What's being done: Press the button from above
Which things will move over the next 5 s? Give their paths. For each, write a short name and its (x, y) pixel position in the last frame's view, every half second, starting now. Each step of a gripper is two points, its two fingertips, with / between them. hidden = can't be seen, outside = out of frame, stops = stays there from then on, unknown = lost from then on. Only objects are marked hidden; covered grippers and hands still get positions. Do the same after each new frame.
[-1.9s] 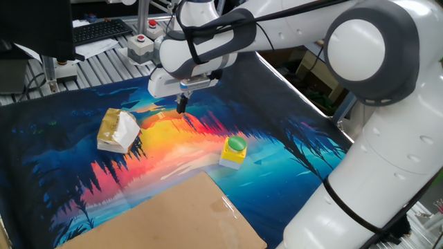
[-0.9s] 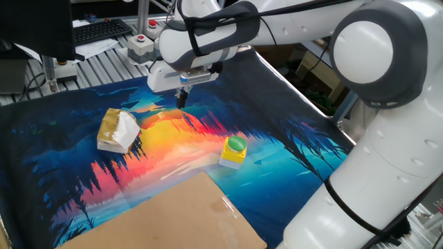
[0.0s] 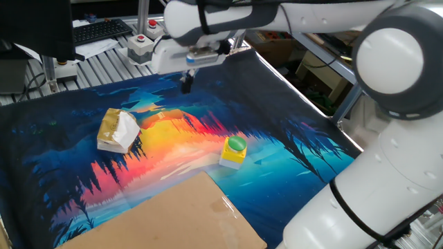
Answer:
gripper: (185, 95)/(185, 95) (196, 88)/(196, 88) (193, 93)/(193, 93) (178, 80)/(178, 80) (175, 78)/(175, 78) (175, 78)/(175, 78) (176, 78)/(176, 78) (176, 78)/(176, 78) (177, 80)/(177, 80) (187, 89)/(187, 89) (201, 101)/(201, 101)

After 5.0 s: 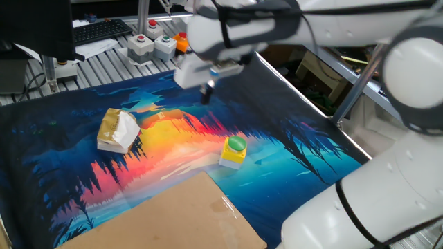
gripper: (201, 101)/(201, 101) (223, 111)/(223, 111) (226, 116)/(226, 116) (226, 117)/(226, 117) (227, 117)/(227, 117) (232, 123)/(232, 123) (239, 127)/(239, 127) (238, 133)/(238, 133) (238, 135)/(238, 135) stops

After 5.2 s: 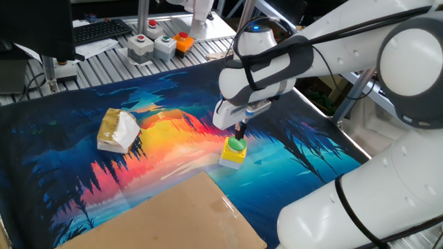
gripper: (239, 138)/(239, 138) (239, 144)/(239, 144) (240, 145)/(240, 145) (240, 145)/(240, 145) (239, 143)/(239, 143) (236, 143)/(236, 143) (236, 140)/(236, 140) (236, 140)/(236, 140) (239, 136)/(239, 136) (239, 131)/(239, 131) (232, 129)/(232, 129)

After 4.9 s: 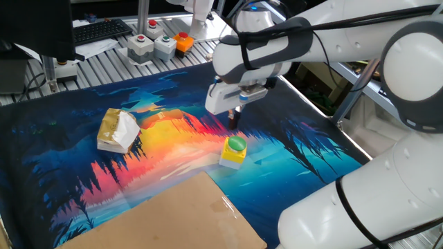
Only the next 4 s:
gripper: (232, 129)/(232, 129) (229, 128)/(229, 128) (230, 128)/(230, 128) (229, 128)/(229, 128) (228, 128)/(228, 128) (220, 119)/(220, 119) (210, 107)/(210, 107) (203, 98)/(203, 98) (196, 92)/(196, 92)

